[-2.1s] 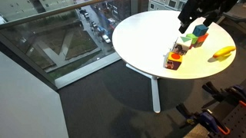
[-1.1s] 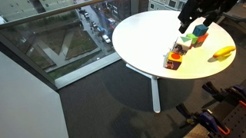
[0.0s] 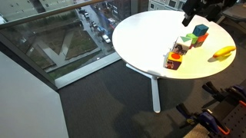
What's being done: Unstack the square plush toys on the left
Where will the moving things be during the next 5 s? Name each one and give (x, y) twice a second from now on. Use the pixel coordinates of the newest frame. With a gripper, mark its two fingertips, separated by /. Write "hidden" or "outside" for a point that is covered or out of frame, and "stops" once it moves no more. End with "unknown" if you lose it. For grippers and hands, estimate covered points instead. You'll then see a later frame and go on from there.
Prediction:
gripper: (208, 21)/(186, 25) (212, 16)/(191, 20) (206, 15)/(191, 21) (200, 17)/(188, 23) (198, 17)/(188, 23) (197, 19)/(188, 26) (196, 19)/(188, 26) (196, 20)/(188, 28) (197, 26)/(189, 34) (193, 29)/(188, 37) (189, 31)/(185, 39)

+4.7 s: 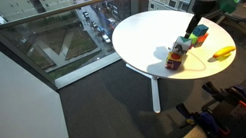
white plush cube with zebra picture: (182, 46) (182, 46) (182, 46) (182, 46) (182, 46) (182, 46) (188, 43) (199, 43) (205, 48) (206, 51) (204, 54)
gripper: (192, 30)/(186, 38) (189, 32)/(185, 39) (189, 34)/(185, 41) (188, 36)/(184, 44) (187, 39)/(183, 46) (186, 42)/(184, 46) (192, 39)/(191, 41) (202, 39)/(201, 40) (209, 45)/(208, 46) (210, 49)/(209, 50) (207, 50)/(206, 52)

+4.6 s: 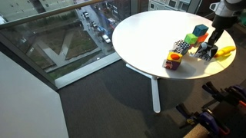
white plush cube with zebra picture: (206, 52) (204, 54) (202, 56) (200, 59) stops
gripper: (210, 49)/(208, 50) (207, 51)/(206, 52) (205, 54)/(204, 55) (206, 51)/(202, 57) (207, 49)/(201, 56) (206, 45)/(197, 51) (199, 40)/(188, 46) (196, 35)/(184, 41) (197, 28)/(183, 33) (202, 18)/(188, 23) (210, 9)/(195, 14)

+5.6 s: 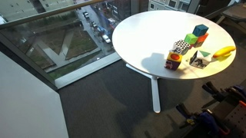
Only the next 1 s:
gripper: (221, 0)/(204, 6) outside/(208, 1) outside

